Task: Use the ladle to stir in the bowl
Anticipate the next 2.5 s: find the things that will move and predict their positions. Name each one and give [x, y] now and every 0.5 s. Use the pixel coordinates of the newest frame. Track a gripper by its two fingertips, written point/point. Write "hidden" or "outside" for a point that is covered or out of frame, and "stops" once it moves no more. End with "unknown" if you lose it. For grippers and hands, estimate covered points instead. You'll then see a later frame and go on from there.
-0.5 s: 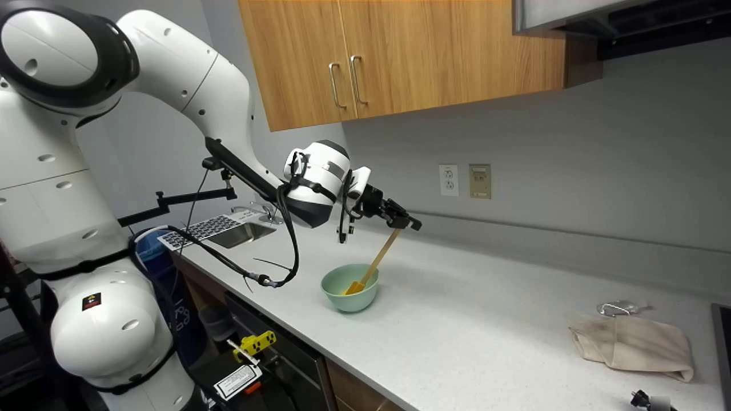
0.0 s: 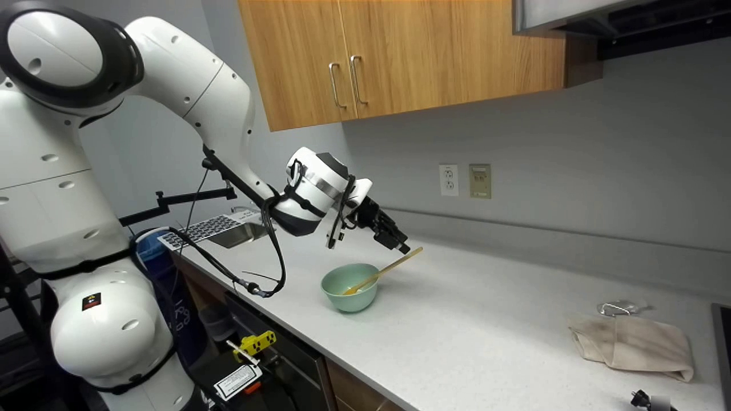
gripper: [408, 249]/[405, 239] [385, 281]/[383, 264] [387, 270]/[381, 257] [387, 265]/[377, 256] [393, 257]/[378, 251] [394, 253]/[377, 248]

